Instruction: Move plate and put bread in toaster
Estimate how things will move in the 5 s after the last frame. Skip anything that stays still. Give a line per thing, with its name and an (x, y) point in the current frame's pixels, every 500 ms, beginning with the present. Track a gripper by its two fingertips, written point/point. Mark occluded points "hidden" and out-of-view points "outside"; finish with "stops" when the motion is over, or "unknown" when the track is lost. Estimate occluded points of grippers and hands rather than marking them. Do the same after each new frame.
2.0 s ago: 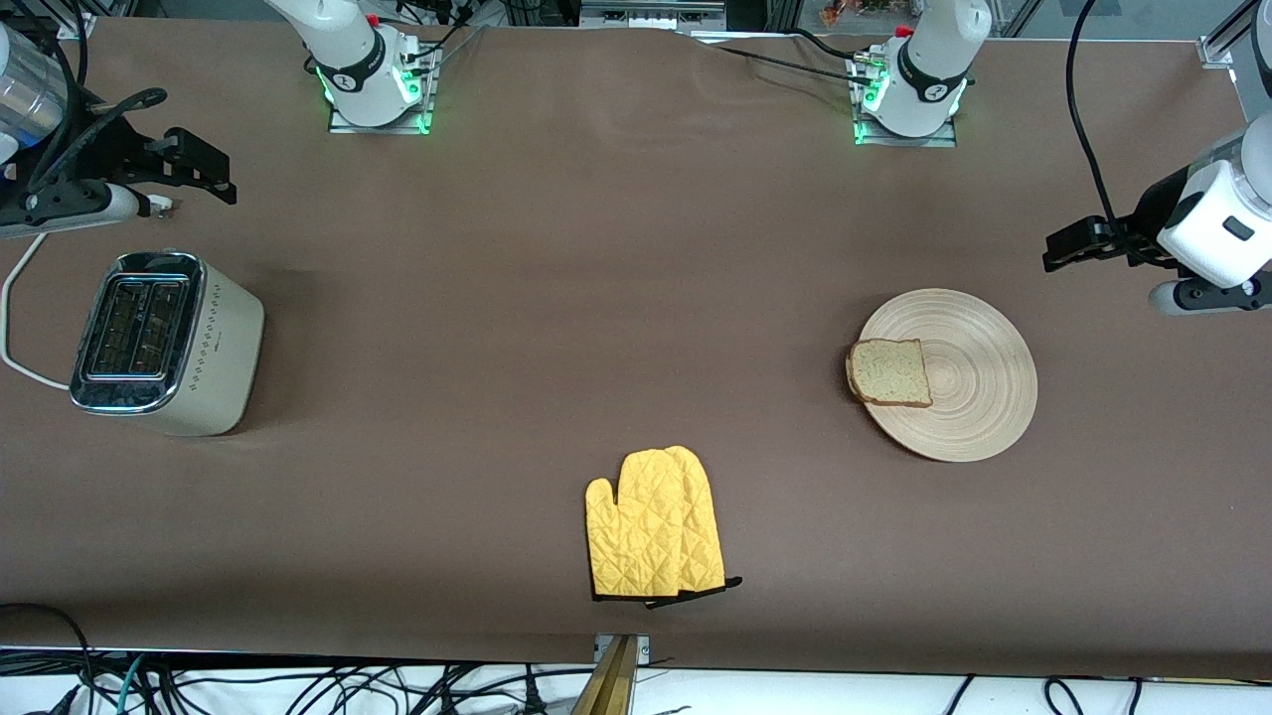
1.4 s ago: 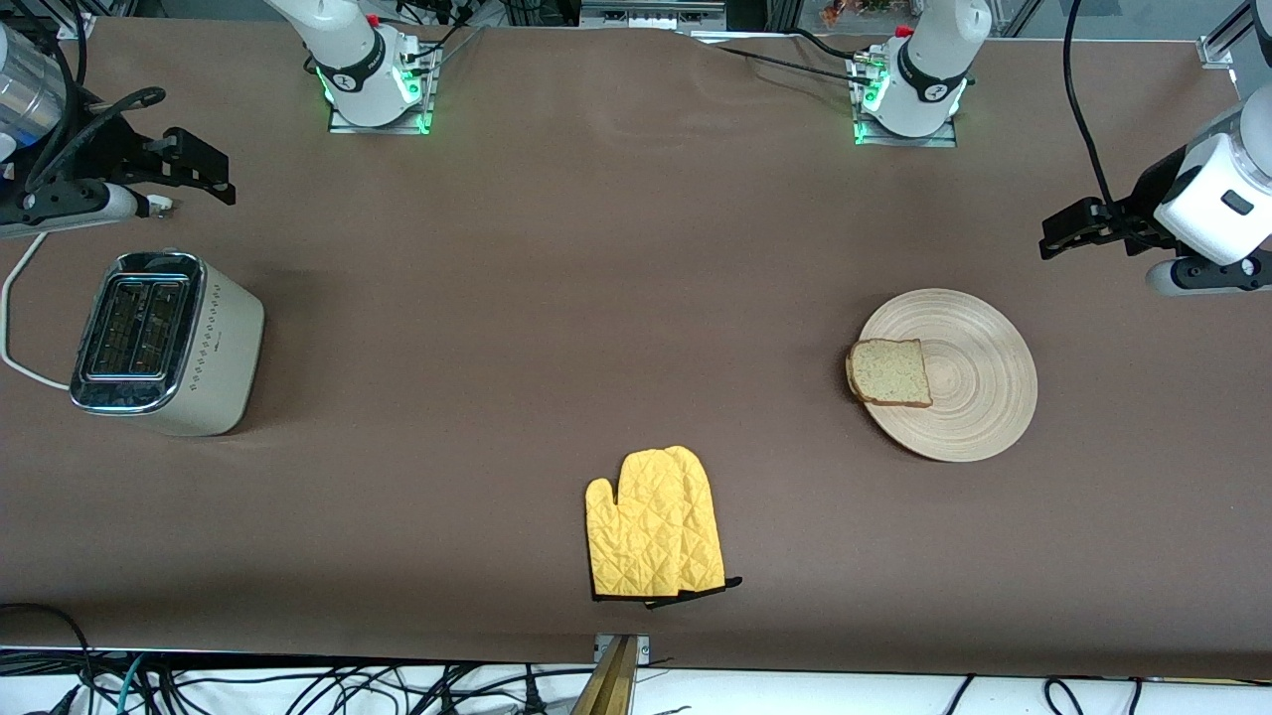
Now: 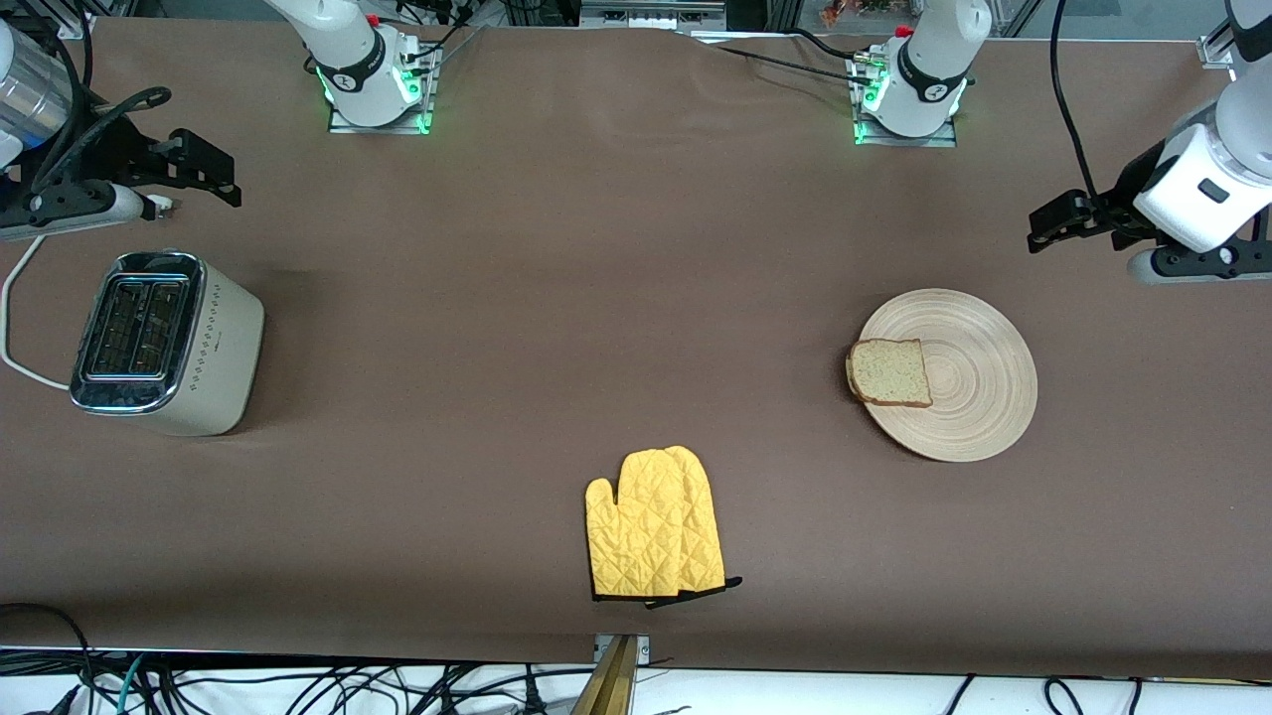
robot's left gripper: (1033, 244)/(1110, 241) (1060, 257)/(1128, 254) (1104, 288)/(1139, 303) (1089, 307)/(1095, 329) (1073, 325)/(1074, 342) (1054, 352)/(1057, 363) (1029, 371)/(1030, 379) (1013, 381)/(1015, 384) (1012, 385)/(1014, 386) (1013, 383)/(1015, 384) (1004, 386)/(1005, 388)

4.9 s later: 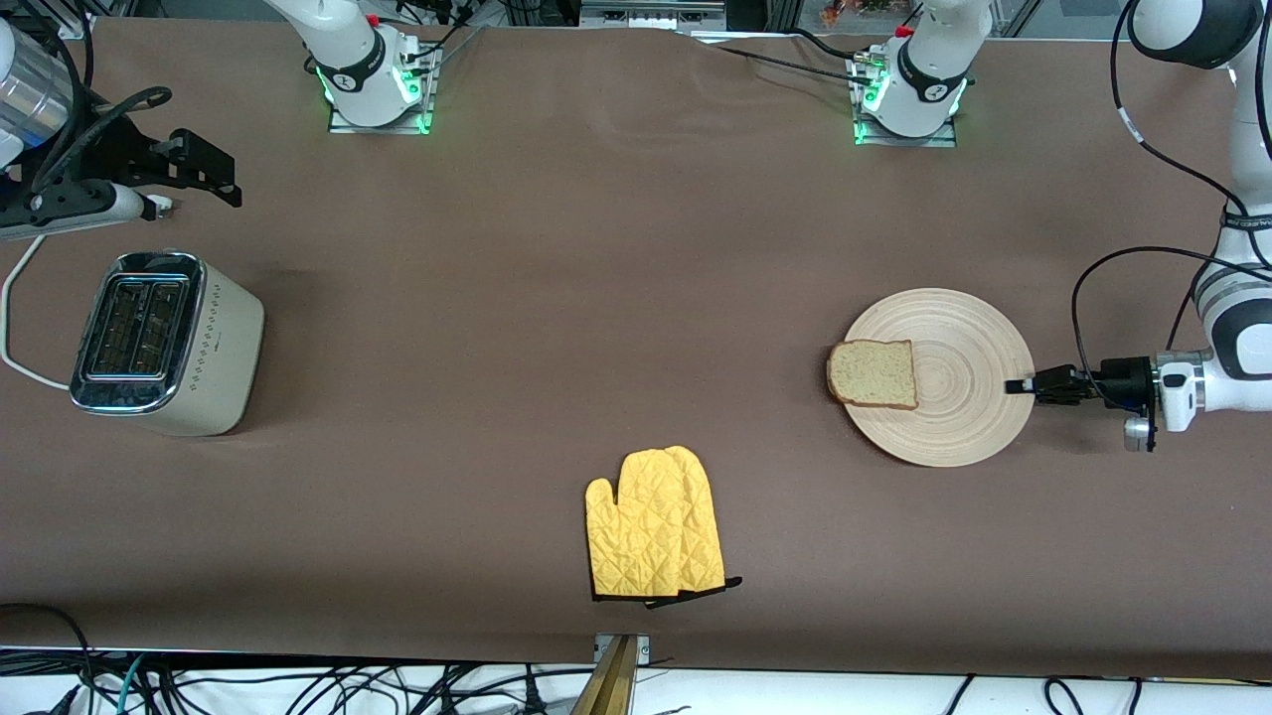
round wooden plate: (938, 377) (900, 370) (815, 377) (727, 385) (690, 372) (653, 359) (638, 353) stops
slice of bread: (872, 373) (835, 362) (749, 372) (662, 383) (626, 371) (591, 358) (578, 353) (586, 352) stops
robot's left gripper: (1008, 387)/(1009, 389) (973, 386)/(973, 388) (889, 411)/(889, 412) (803, 390)/(805, 392) (729, 374)/(731, 375) (717, 360)/(719, 362) (710, 358)/(711, 360) (714, 360)/(716, 361) (715, 359)/(725, 369) (756, 368)/(775, 386) (843, 364)/(872, 388)
robot's right gripper: (156, 212)/(234, 200) (156, 212)/(234, 200) (155, 212)/(234, 200) (154, 212)/(233, 200) (154, 213)/(232, 200) (154, 213)/(232, 201) (155, 214)/(233, 201) (156, 214)/(234, 202) (156, 217)/(234, 205) (219, 255)/(286, 239) (329, 309)/(384, 295)

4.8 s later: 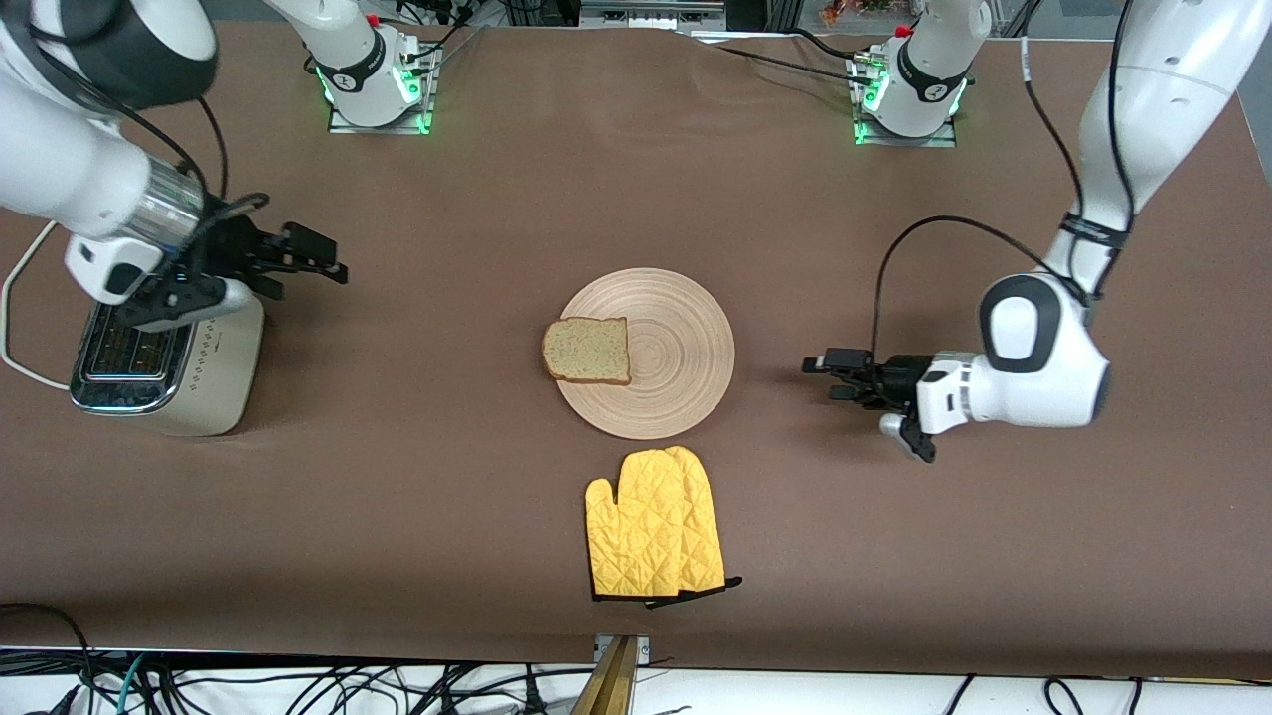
slice of bread: (588, 350) (588, 350) (588, 350) (588, 350) (588, 350) (588, 350) (588, 350) (533, 343) (477, 337) (401, 327) (229, 303)
robot's left gripper: (804, 366)/(829, 389) (898, 354)/(936, 379) (975, 310)/(1042, 328) (1063, 291)/(1139, 296) (1034, 270)/(1108, 273) (1023, 278)/(1095, 282) stops
robot's right gripper: (286, 293)/(345, 278) (382, 328)/(427, 318) (459, 355)/(494, 344) (516, 358)/(549, 344) (526, 359)/(554, 345) (543, 355)/(566, 343) (551, 355)/(559, 351) (551, 359)/(554, 357) (524, 359)/(526, 358) (366, 330)/(369, 329) (175, 306)/(179, 305)

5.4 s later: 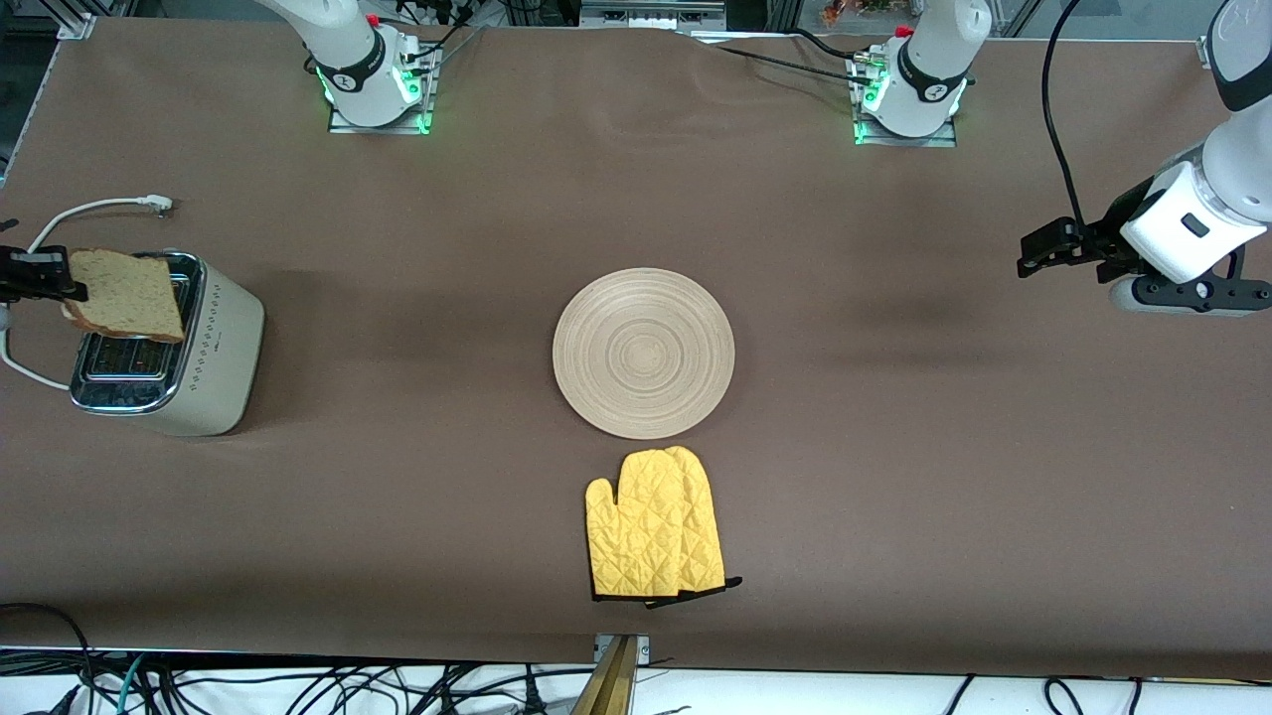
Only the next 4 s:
slice of bread: (123, 294) (88, 298) (88, 306) (93, 314) (98, 320) (108, 322) (124, 325) (140, 329) (155, 332)
robot's right gripper: (79, 295)/(84, 294) (41, 295)/(47, 294) (44, 312)/(50, 311) (52, 315)/(57, 315) (58, 322)/(63, 321) (65, 325)/(73, 325) (37, 328)/(89, 329) (26, 331)/(101, 332) (58, 279)/(137, 279)

